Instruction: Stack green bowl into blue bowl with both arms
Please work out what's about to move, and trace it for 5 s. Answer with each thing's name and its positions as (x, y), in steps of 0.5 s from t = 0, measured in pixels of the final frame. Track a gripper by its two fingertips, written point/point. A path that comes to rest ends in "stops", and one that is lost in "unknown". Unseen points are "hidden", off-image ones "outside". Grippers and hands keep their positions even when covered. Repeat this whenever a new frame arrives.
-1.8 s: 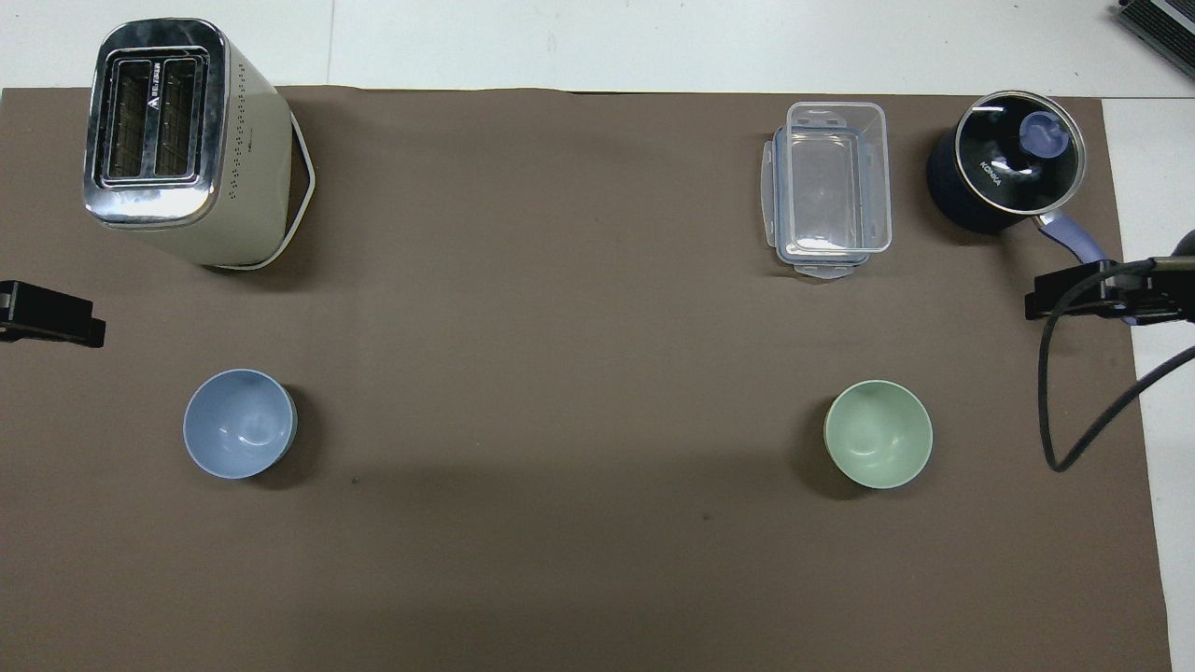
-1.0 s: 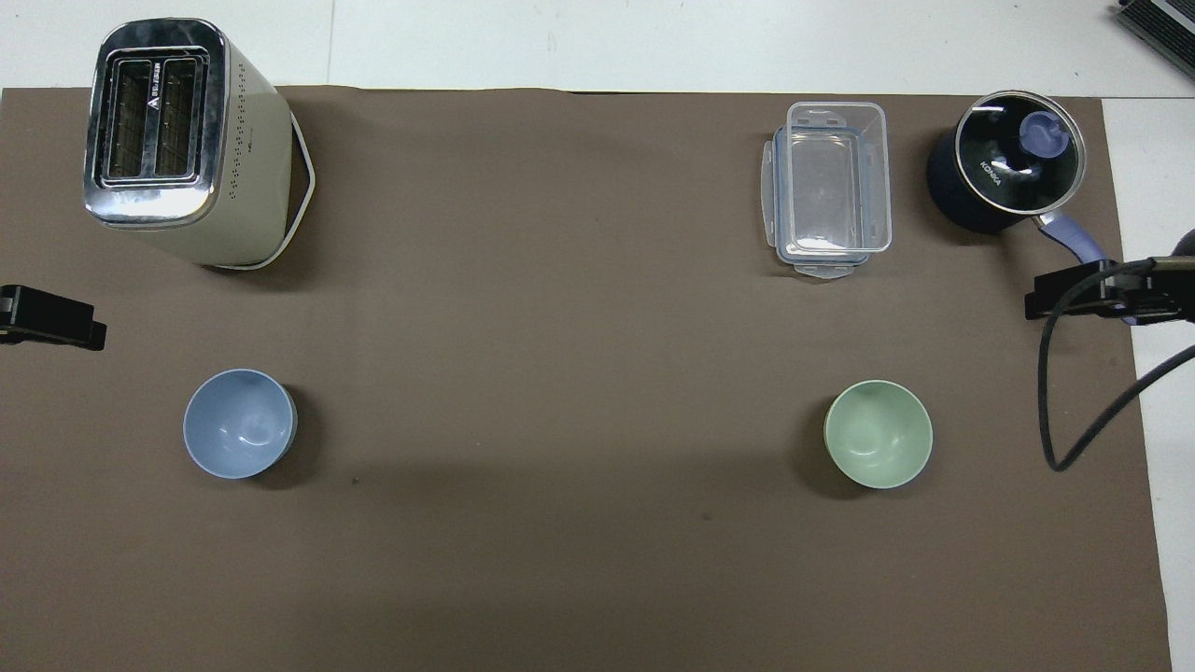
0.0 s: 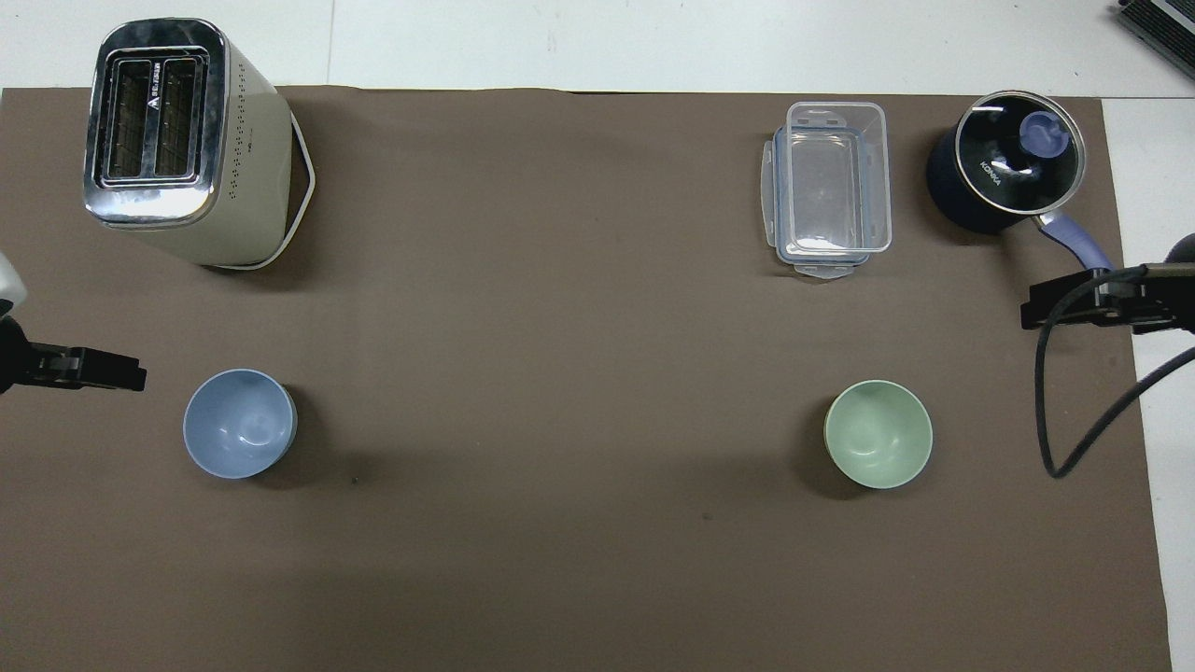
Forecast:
robot's left gripper: (134, 378)/(45, 375) (178, 411)/(96, 408) (219, 443)/(143, 438) (259, 462)/(191, 455) (238, 461)/(227, 460) (204, 446)/(203, 446) (145, 431)/(144, 431) (151, 431)/(144, 431) (185, 436)/(122, 429) (241, 443)/(167, 436) (267, 458)/(209, 453)

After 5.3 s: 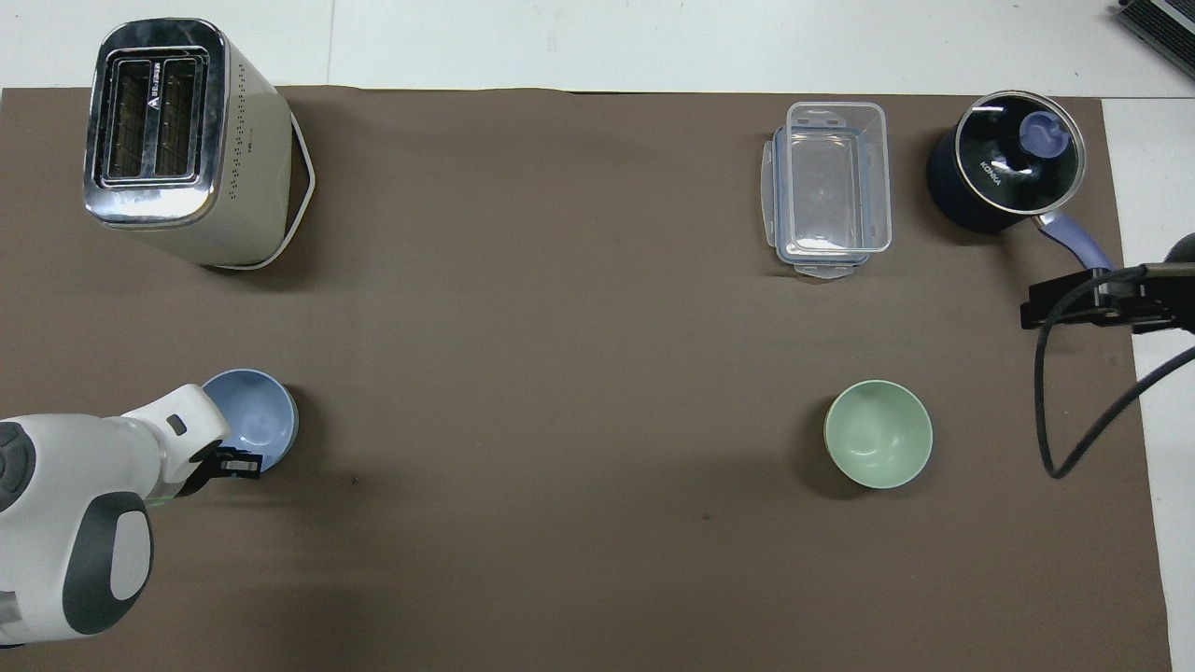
blue bowl: (243, 422) (241, 424) (241, 424) (241, 424) (241, 424) (241, 424) (241, 424) (241, 424) (241, 424) (251, 426) (286, 423)
robot's left gripper: (253, 456)/(231, 454) (207, 445)/(206, 445) (212, 427)/(211, 427) (217, 426)/(193, 425) (234, 423)/(153, 422) (213, 424)/(132, 427) (192, 438)/(110, 441) (165, 432)/(89, 434) (228, 442)/(162, 440) (222, 433)/(209, 432) (235, 415)/(231, 414)

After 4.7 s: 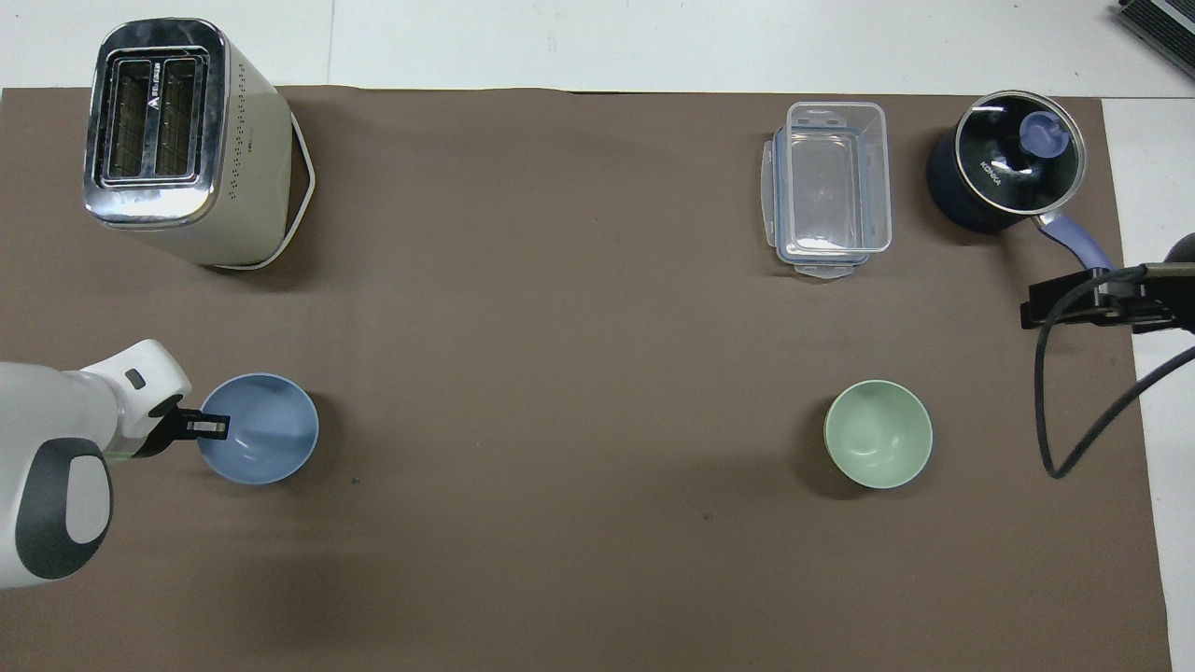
blue bowl: (258, 427) (307, 420) (447, 422) (550, 446) (569, 449) stops
robot's left gripper: (217, 422)/(211, 421) (266, 415)/(262, 414) (401, 415)/(396, 415) (520, 437)/(516, 437) (536, 429)/(504, 427) (466, 345)/(393, 357) (308, 301)/(232, 320) (178, 305)/(90, 309) (131, 321)/(29, 320) stops
robot's right gripper: (1135, 319)/(1029, 316) (1137, 319)/(1031, 315) (1140, 319)/(1034, 315) (1140, 319)/(1034, 315) (1141, 319)/(1035, 315) (1146, 320)/(1040, 314) (1146, 319)/(1040, 314) (1139, 310)/(1034, 306) (1113, 333)/(1012, 329) (1060, 378)/(969, 374) (1000, 414)/(921, 411)

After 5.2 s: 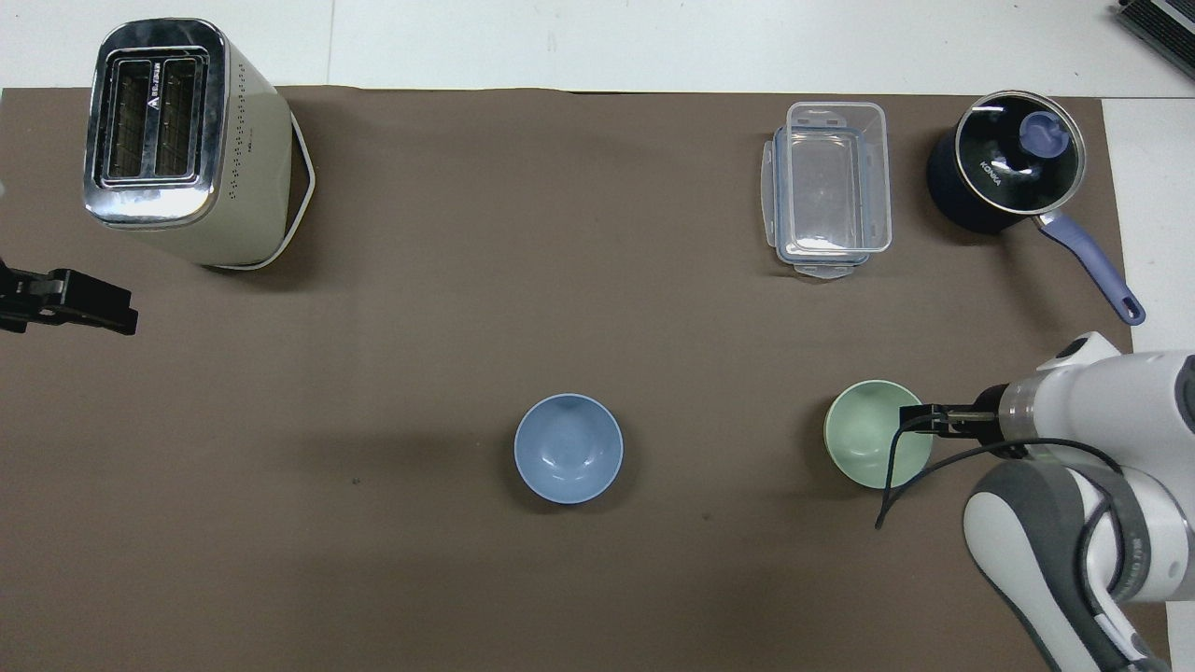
green bowl: (878, 433) (878, 433) (878, 433) (876, 438) (842, 445) (746, 451) (623, 457) (567, 456) stops
robot's right gripper: (982, 426)/(909, 422) (980, 438)/(912, 430) (959, 440)/(911, 435) (930, 442)/(920, 441) (920, 446)/(917, 446) (781, 457)/(777, 457) (659, 466)/(656, 466) (630, 458)/(626, 458) stops

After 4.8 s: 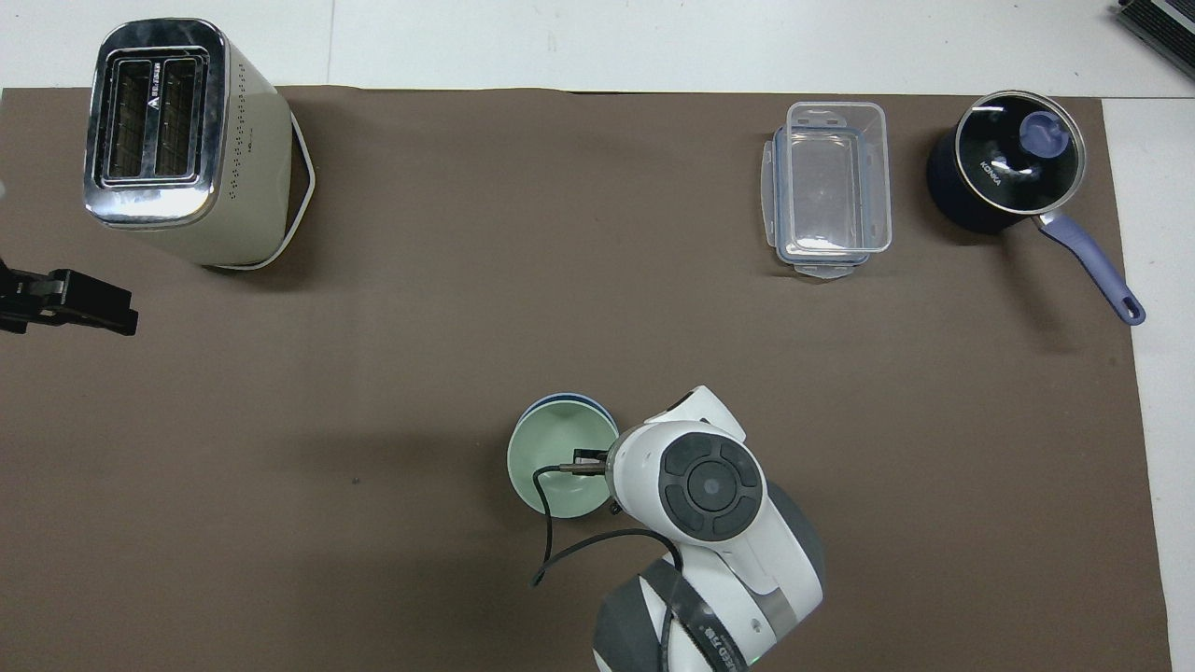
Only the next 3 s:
robot's right gripper: (625, 462)/(621, 462) (624, 454)/(618, 453) (644, 453)/(600, 449) (777, 392)/(694, 378) (1030, 311)/(931, 298) (1143, 302)/(1026, 289) (1139, 303)/(1024, 292)

